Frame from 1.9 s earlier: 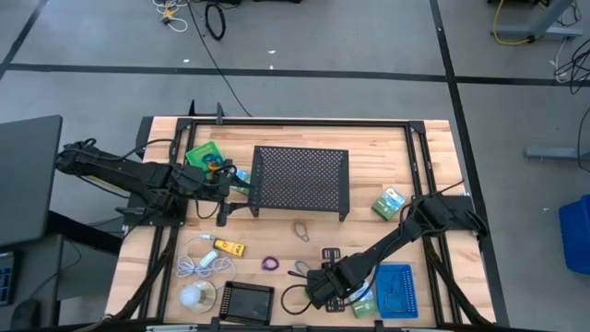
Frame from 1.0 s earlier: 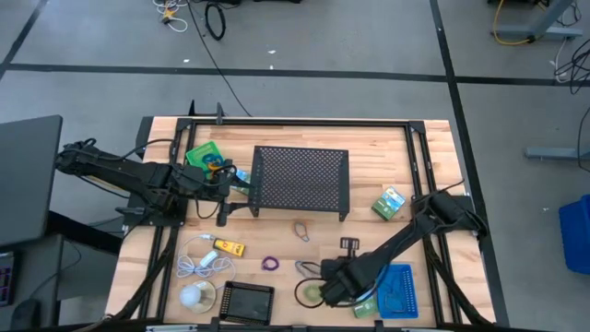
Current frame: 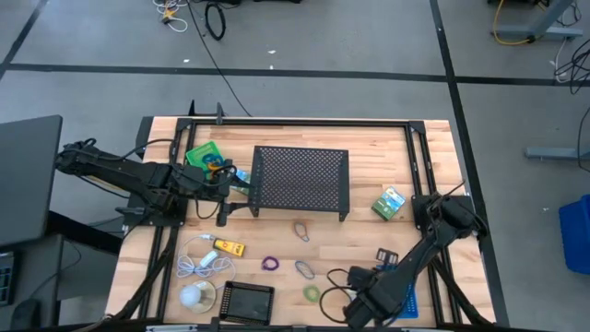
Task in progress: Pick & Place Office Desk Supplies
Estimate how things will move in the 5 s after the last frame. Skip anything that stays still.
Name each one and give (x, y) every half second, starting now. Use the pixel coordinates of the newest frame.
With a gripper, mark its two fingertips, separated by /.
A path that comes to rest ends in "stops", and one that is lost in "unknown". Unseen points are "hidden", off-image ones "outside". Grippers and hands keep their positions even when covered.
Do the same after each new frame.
blue-grey rubber band: (304, 269) (304, 269) (304, 269) (304, 269) hidden hidden hidden hidden (324, 262) (348, 271) hidden
robot's right gripper: (381, 279)/(381, 279) (396, 290)/(397, 289) (389, 288)/(395, 274) (339, 283)/(342, 269) (310, 275)/(311, 262) (307, 281)/(308, 269) (308, 276)/(308, 272) (316, 271)/(316, 271) (330, 265)/(330, 265) (355, 280)/(355, 280) (370, 296)/(370, 296)

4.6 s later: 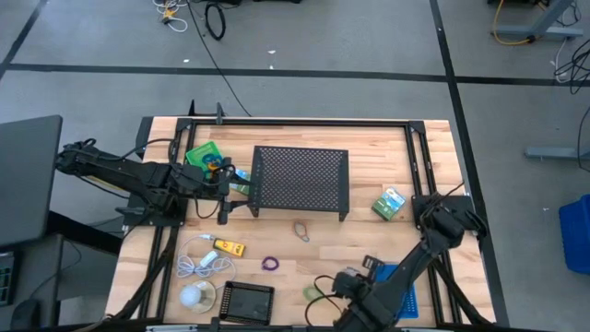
blue-grey rubber band: (353, 273) hidden hidden hidden hidden hidden (389, 286) stops
robot's left gripper: (256, 185)/(255, 201) (256, 188)/(254, 204) (256, 189)/(254, 205) (256, 189)/(254, 205) (256, 189)/(254, 205) (256, 196)/(252, 212) (246, 211)/(241, 227) (231, 208)/(229, 225) stops
robot's right gripper: (358, 283)/(358, 283) (374, 299)/(374, 299) (404, 303)/(404, 303) (400, 305)/(404, 296) (371, 281)/(380, 270) (315, 268)/(318, 256) (286, 261)/(287, 248) (300, 243)/(301, 231) (304, 242)/(304, 230) stops

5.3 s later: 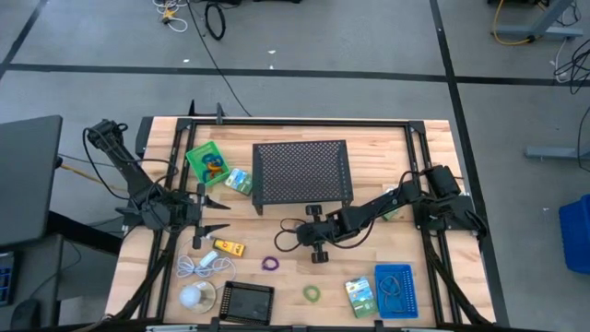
brown rubber band: hidden (301, 233) (311, 238) (333, 247) hidden hidden hidden hidden (391, 287) stops
robot's right gripper: (304, 236)/(304, 236) (300, 243)/(300, 243) (310, 244)/(310, 244) (342, 259)/(342, 259) (384, 278)/(384, 278) (387, 293)/(387, 293) (392, 292)/(394, 288) (368, 279)/(375, 268) (316, 255)/(319, 242) (306, 245)/(307, 232) (302, 251)/(302, 240)

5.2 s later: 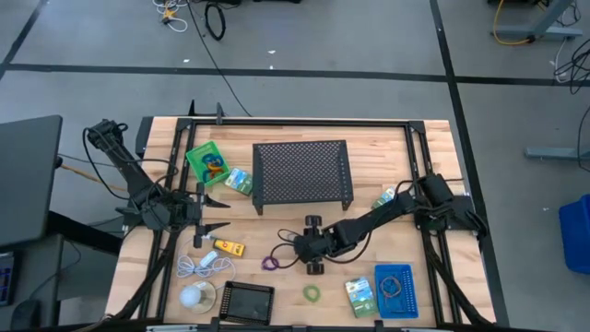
teal rubber band: (298, 240) (297, 241) hidden (305, 255) (305, 255) (305, 255) hidden hidden hidden hidden hidden
robot's right gripper: (302, 251)/(302, 241) (304, 250)/(304, 248) (311, 256)/(311, 256) (309, 268)/(309, 266) (308, 273)/(305, 260) (308, 267)/(305, 259) (305, 264)/(303, 259) (306, 265)/(306, 265) (314, 262)/(314, 262) (343, 263)/(343, 263) (378, 288)/(378, 288)

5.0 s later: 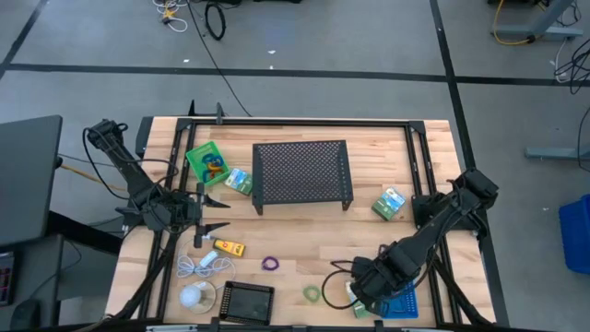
green hair tie: (312, 293) (312, 293) (312, 293) (312, 293) (312, 293) (312, 293) hidden hidden hidden hidden (256, 206)
robot's left gripper: (230, 207)/(230, 223) (230, 207)/(230, 223) (230, 207)/(230, 223) (230, 207)/(230, 223) (230, 207)/(230, 223) (230, 207)/(230, 223) (230, 207)/(230, 223) (230, 207)/(230, 222) (230, 205)/(230, 221) (232, 204)/(232, 220) (248, 199)/(248, 214)
robot's right gripper: (378, 288)/(378, 288) (390, 295)/(391, 294) (387, 290)/(389, 284) (381, 281)/(386, 268) (326, 279)/(328, 267) (317, 289)/(319, 277) (315, 294)/(316, 284) (316, 283)/(316, 282) (305, 260)/(305, 260) (273, 228)/(273, 228) (258, 200)/(259, 200)

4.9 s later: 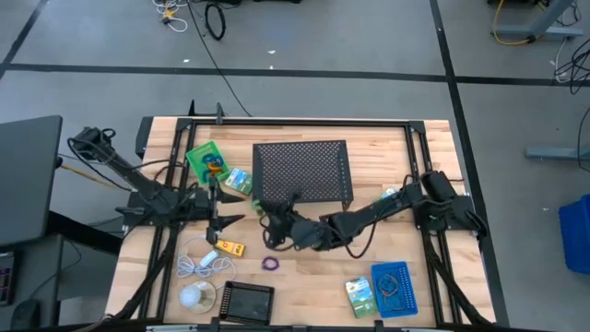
green hair tie: (257, 207) (254, 202) (252, 199) (253, 201) (234, 185) (219, 170) (217, 163) (218, 163) hidden hidden hidden
robot's left gripper: (245, 200)/(245, 215) (252, 191)/(254, 205) (253, 195)/(253, 196) (253, 195)/(253, 195) (238, 179)/(238, 180) (222, 167)/(222, 168) (211, 162)/(211, 162) (207, 165)/(210, 166) (204, 159)/(215, 164) (226, 146)/(236, 156) (250, 175)/(251, 191)
robot's right gripper: (260, 202)/(260, 202) (256, 200)/(256, 199) (256, 200)/(256, 200) (253, 209)/(258, 198) (265, 228)/(269, 214) (291, 248)/(292, 233) (299, 257)/(300, 242) (305, 259)/(307, 244) (306, 248)/(309, 234) (317, 240)/(320, 226) (337, 276)/(339, 262)

